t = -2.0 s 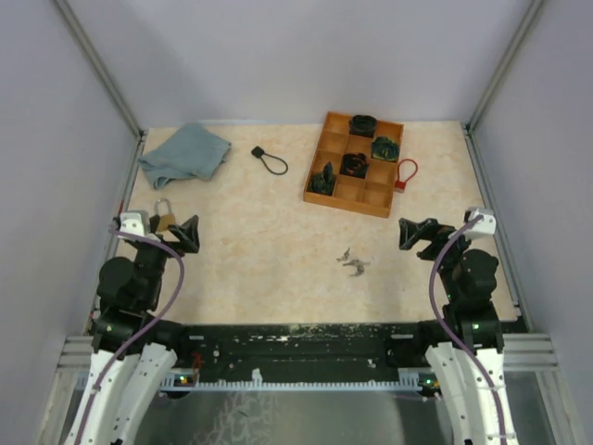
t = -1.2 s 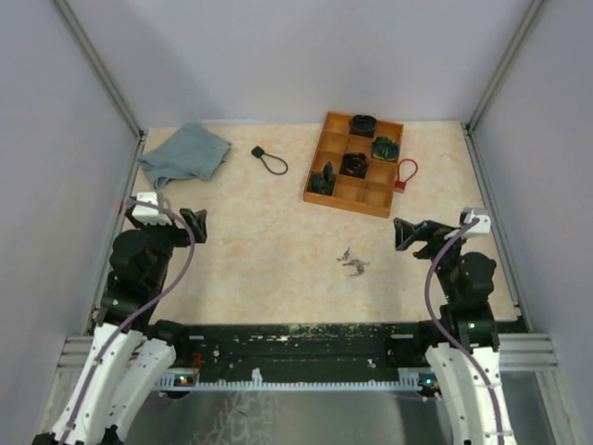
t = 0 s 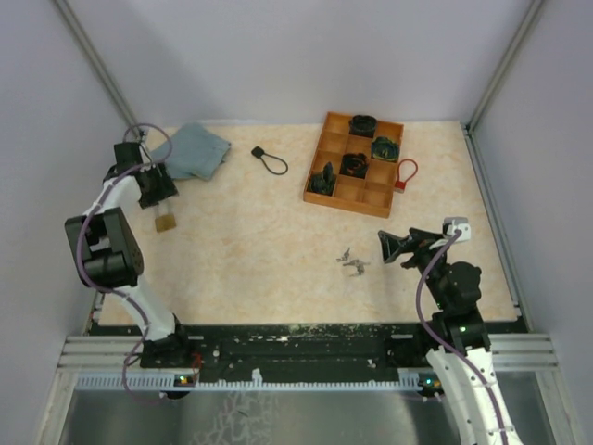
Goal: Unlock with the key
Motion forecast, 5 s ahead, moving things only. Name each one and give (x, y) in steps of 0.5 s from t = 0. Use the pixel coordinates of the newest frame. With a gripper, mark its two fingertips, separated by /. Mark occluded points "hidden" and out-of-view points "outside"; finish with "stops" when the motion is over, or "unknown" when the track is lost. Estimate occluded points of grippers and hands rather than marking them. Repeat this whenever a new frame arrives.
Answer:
brass padlock: (165, 216) (165, 216) (166, 216) (187, 223) (234, 232) (257, 230) (265, 227) stops
robot's left gripper: (159, 202)/(177, 194) (165, 209)/(173, 206) (170, 209)/(173, 208) (190, 212)/(190, 212) (231, 218)/(231, 218) (256, 218)/(256, 218) (268, 225)/(268, 225) (264, 219)/(271, 216) (251, 238)/(264, 234) (251, 244)/(266, 241) (256, 247)/(271, 244)
robot's right gripper: (380, 231)/(409, 228) (380, 230)/(410, 228) (381, 230)/(411, 228) (381, 231)/(410, 228) (367, 237)/(394, 231) (349, 250)/(372, 242) (339, 260)/(362, 253) (342, 257)/(365, 252) (347, 257)/(367, 253) (351, 258)/(363, 255) (351, 258)/(361, 255)

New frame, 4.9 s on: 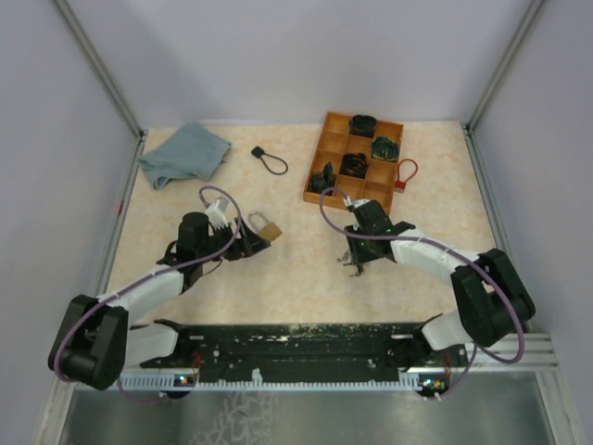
small metal keys on a ring: (354, 263) (354, 263) (352, 264) (333, 257) (314, 250) (297, 244) (294, 233) (295, 239) (294, 241) (296, 242) (299, 242)
robot's left gripper: (254, 246)/(269, 243) (265, 249)/(280, 248) (271, 247)/(285, 246) (277, 244)/(290, 244) (282, 234)/(293, 238) (283, 242)/(292, 251) (277, 236)/(286, 251) (290, 246)/(293, 255) (293, 244)/(296, 253) (296, 247)/(297, 250) (296, 245)/(296, 245)
robot's right gripper: (352, 260)/(362, 257) (349, 258)/(357, 255) (351, 261)/(354, 260) (349, 246)/(350, 245) (319, 232)/(320, 231) (296, 240)/(296, 240) (295, 228)/(296, 227) (296, 233)/(296, 233) (294, 236)/(295, 235) (295, 238)/(296, 237) (302, 237)/(302, 236)

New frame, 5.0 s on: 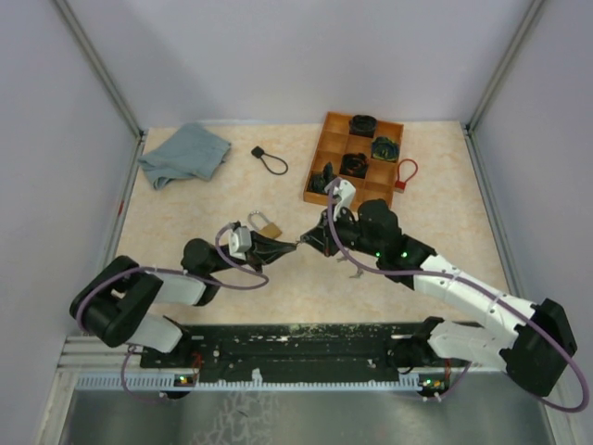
small metal keys on a ring: (299, 242) (298, 236) (302, 239) (302, 239) (303, 239) (302, 240) (301, 242) (303, 248) (305, 255) stops
robot's left gripper: (295, 245)/(295, 245) (295, 237)/(295, 237) (296, 239)/(296, 239) (297, 241)/(297, 241) (298, 241)/(298, 241) (298, 241)/(298, 241) (298, 241)/(298, 241) (290, 230)/(295, 243) (298, 246)/(299, 258) (302, 254)/(302, 261) (304, 260)/(304, 260)
robot's right gripper: (302, 237)/(303, 236) (315, 245)/(321, 239) (311, 251)/(318, 241) (309, 265)/(316, 254) (300, 257)/(307, 246) (297, 251)/(300, 244) (299, 249)/(299, 248) (303, 251)/(303, 250) (306, 260)/(306, 259) (302, 264)/(303, 263) (303, 268)/(304, 266)

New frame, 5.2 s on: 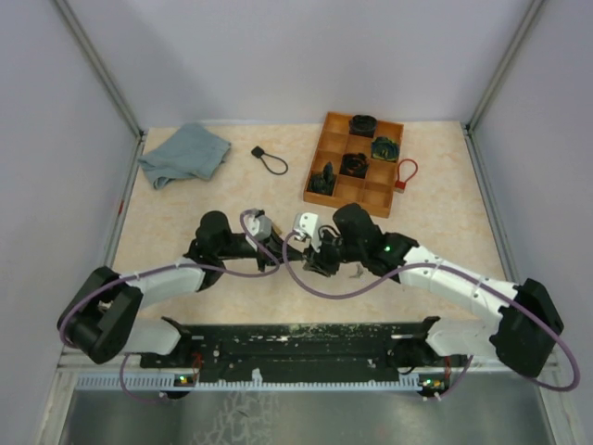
small metal keys on a ring: (305, 261) (297, 250) (291, 244) (293, 250) (293, 251) (291, 248) (291, 250) (300, 259) (303, 264) (304, 268) (305, 271)
robot's left gripper: (303, 257)/(303, 257) (290, 242)/(290, 242) (287, 239)/(287, 239) (291, 245)/(291, 245) (290, 246)/(290, 246) (290, 248)/(290, 249) (289, 242)/(291, 254) (295, 252)/(295, 264) (299, 254)/(299, 265) (304, 254)/(303, 265) (307, 261)/(306, 265)
robot's right gripper: (303, 268)/(306, 259) (309, 257)/(315, 241) (300, 253)/(304, 238) (298, 252)/(300, 239) (295, 254)/(297, 248) (294, 252)/(294, 251) (295, 247)/(295, 246) (309, 253)/(310, 252) (311, 259)/(312, 258) (311, 264)/(311, 263) (310, 264)/(311, 263)

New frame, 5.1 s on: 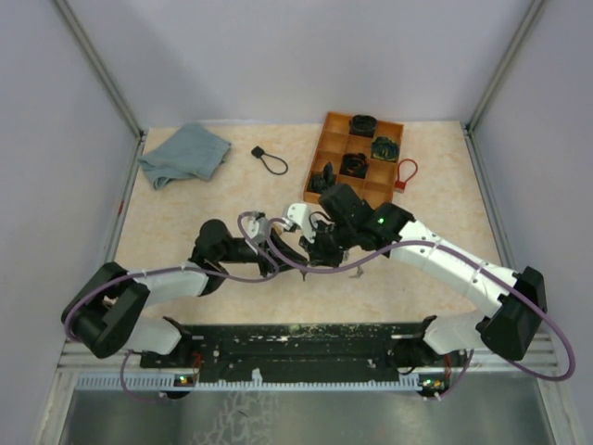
small metal keys on a ring: (305, 272) (305, 270) (301, 263) (299, 254) (300, 253) (300, 253) (298, 254) (297, 257) (296, 261) (296, 265) (295, 269)
robot's left gripper: (307, 262)/(307, 264) (307, 263)/(307, 263) (302, 258)/(302, 258) (295, 246)/(295, 246) (298, 249)/(298, 249) (297, 248)/(297, 248) (296, 247)/(296, 247) (297, 253)/(297, 253) (297, 254)/(297, 255) (293, 250)/(293, 259) (298, 240)/(299, 254)
robot's right gripper: (310, 264)/(310, 263) (309, 264)/(310, 263) (308, 253)/(311, 243) (304, 257)/(308, 247) (299, 253)/(302, 244) (301, 252)/(305, 245) (295, 255)/(297, 249) (293, 259)/(294, 253) (291, 259)/(292, 258) (292, 258)/(292, 257) (290, 262)/(290, 261)

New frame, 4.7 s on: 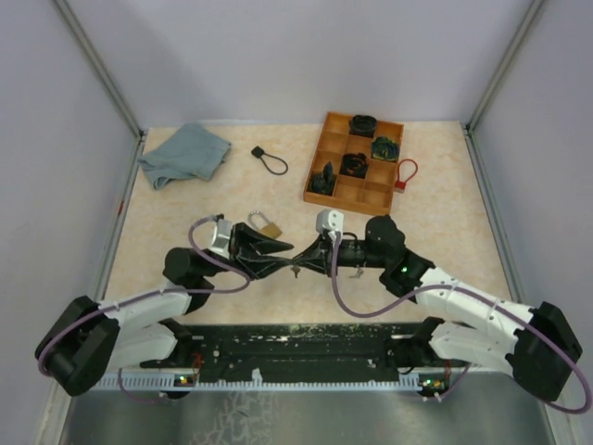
small metal keys on a ring: (295, 268) (295, 270) (295, 267) (294, 264) (289, 260) (286, 253) (290, 252) (287, 254) (286, 256) (283, 257) (282, 259)
robot's left gripper: (293, 246)/(293, 258) (299, 245)/(300, 259) (302, 254)/(302, 256) (300, 253)/(300, 253) (289, 248)/(289, 248) (285, 237)/(285, 237) (289, 238)/(289, 238) (288, 238)/(288, 238) (288, 239)/(288, 239) (290, 241)/(290, 241) (287, 243)/(288, 245)
robot's right gripper: (292, 261)/(292, 260) (290, 264)/(290, 263) (291, 263)/(291, 263) (291, 261)/(291, 260) (299, 263)/(302, 253) (295, 255)/(298, 242) (294, 246)/(296, 238) (290, 250)/(291, 245) (288, 252)/(289, 247) stops

